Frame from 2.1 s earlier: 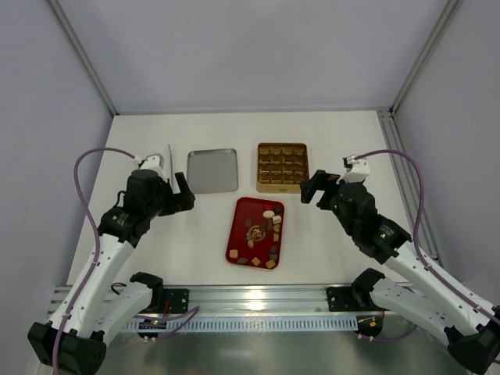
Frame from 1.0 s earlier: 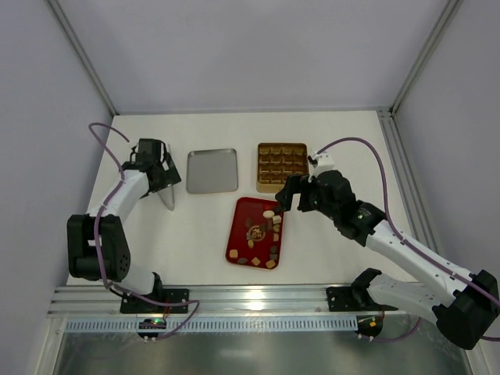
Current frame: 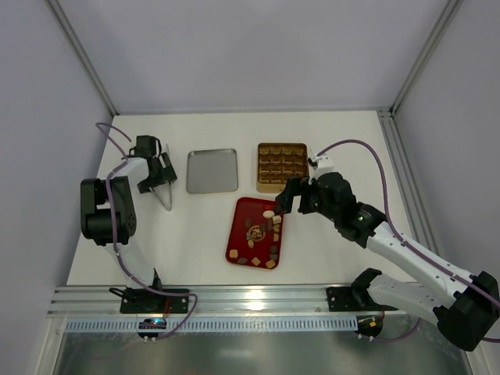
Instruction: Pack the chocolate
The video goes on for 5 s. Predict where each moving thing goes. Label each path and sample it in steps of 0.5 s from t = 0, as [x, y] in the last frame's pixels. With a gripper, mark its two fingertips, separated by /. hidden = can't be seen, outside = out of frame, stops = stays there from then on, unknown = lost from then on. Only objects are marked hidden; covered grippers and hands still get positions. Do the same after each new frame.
metal tongs: [162, 179] [162, 180] [158, 173] [171, 176] [190, 186] [209, 196] [222, 213] [226, 229] [229, 232] stops
robot's left gripper: [151, 190]/[172, 182] [154, 190]/[170, 183] [154, 185]/[164, 181] [153, 176]/[165, 172] [168, 179]/[181, 175] [201, 196]/[214, 197] [214, 216]/[226, 219] [219, 229]/[231, 233] [222, 232]/[234, 236] stops
robot's right gripper: [277, 198]/[302, 194] [277, 199]/[302, 195] [276, 198]/[301, 195] [276, 199]/[301, 195] [277, 196]/[302, 192] [283, 193]/[309, 190] [289, 194]/[315, 193] stops

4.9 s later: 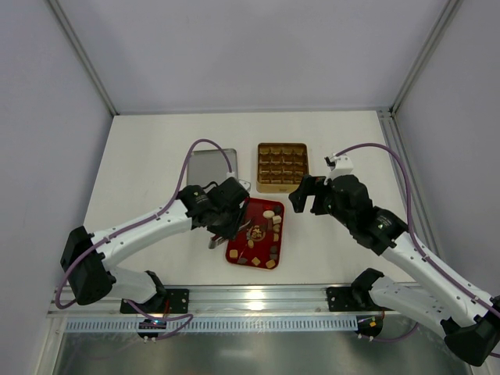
metal tongs: [230, 234] [230, 235] [231, 232] [233, 228] [247, 204] [255, 165] [254, 155] [256, 157] [255, 157] [243, 174] [242, 217]
dark oval chocolate: [248, 223] [248, 223] [249, 219] [251, 213] [263, 196] hidden hidden hidden hidden [266, 151] [266, 151]
robot's left gripper: [225, 233]/[235, 237] [226, 234]/[235, 237] [226, 232]/[233, 235] [229, 228]/[235, 231] [243, 207]/[250, 210] [252, 168]/[259, 169] [250, 160]/[256, 161] [249, 160]/[259, 162] [250, 159]/[261, 161] [236, 179]/[248, 182] [230, 221]/[241, 226]

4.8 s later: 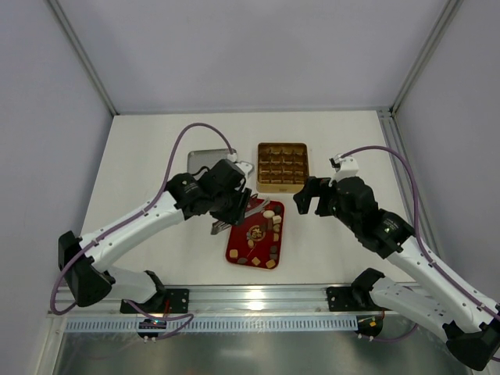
metal tongs: [240, 214] [245, 225] [250, 230] [251, 232] [250, 233] [249, 232] [250, 229] [251, 226] [254, 215] [258, 181] [262, 155]
brown rectangular chocolate: [270, 224] [270, 224] [270, 224] [270, 223] [269, 222] [269, 220] [269, 217] [270, 214] [272, 203] [274, 169] [275, 143]
robot's left gripper: [232, 216]/[242, 221] [235, 229]/[246, 234] [243, 232]/[252, 236] [245, 234]/[253, 239] [244, 235]/[252, 239] [243, 234]/[250, 238] [245, 234]/[253, 238] [247, 232]/[253, 236] [249, 221]/[254, 225] [256, 176]/[262, 179] [262, 157]/[267, 158]

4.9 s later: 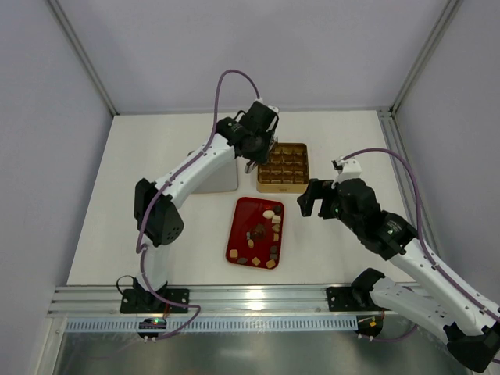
metal tongs: [262, 155] [264, 154] [266, 154] [267, 154] [254, 163] [246, 209] [243, 224] [240, 235] [241, 237] [241, 237] [243, 233]
robot's left gripper: [259, 158]/[265, 160] [264, 159]/[269, 161] [262, 157]/[269, 160] [260, 156]/[269, 159] [248, 165]/[258, 168] [239, 210]/[249, 215] [232, 228]/[242, 233] [233, 233]/[244, 239] [235, 236]/[245, 241] [236, 238]/[244, 242] [238, 232]/[244, 236]

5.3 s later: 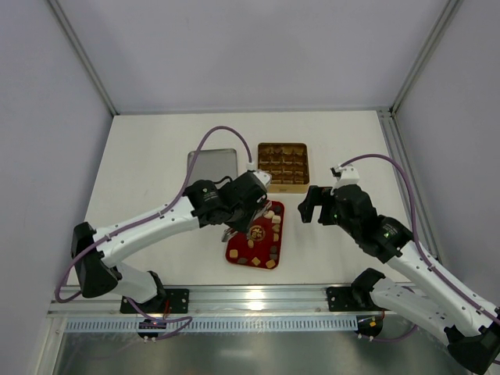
metal tongs: [247, 221] [261, 182] [270, 165] [274, 162] [276, 159] [274, 158] [257, 194] [253, 216] [257, 224] stops
small dark brown chocolate: [267, 205] [277, 167] [284, 150] stops
robot's left gripper: [243, 222]/[249, 226] [257, 181]/[263, 184] [273, 161]/[278, 163] [270, 163]/[276, 166] [268, 160]/[278, 164] [266, 159]/[277, 163] [244, 192]/[255, 196] [245, 218]/[256, 224] [249, 226]/[260, 231] [250, 227]/[260, 232] [253, 228]/[262, 233]

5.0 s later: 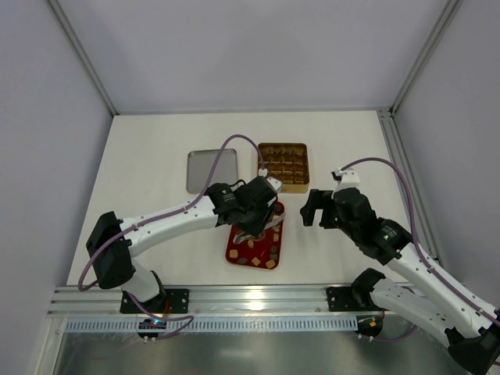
metal tongs: [259, 227] [259, 227] [258, 222] [262, 211] [278, 171] [286, 160] [288, 160] [285, 161] [263, 173] [250, 206] [248, 217]
white square chocolate: [276, 218] [275, 216] [274, 211] [279, 198] [293, 156] [299, 147] hidden hidden [298, 152] stops
robot's left gripper: [253, 228]/[262, 233] [253, 228]/[260, 232] [253, 223]/[260, 227] [256, 212]/[264, 216] [272, 173]/[279, 176] [282, 161]/[288, 164] [280, 161]/[290, 165] [278, 159]/[291, 163] [255, 168]/[268, 172] [239, 208]/[251, 213] [239, 221]/[250, 227]
robot's right gripper: [302, 210]/[329, 209] [302, 211]/[329, 210] [302, 210]/[329, 210] [302, 210]/[329, 210] [309, 202]/[337, 203] [313, 203]/[342, 204] [313, 204]/[342, 204] [313, 204]/[342, 204] [311, 204]/[340, 204] [307, 206]/[335, 206] [305, 207]/[333, 207]

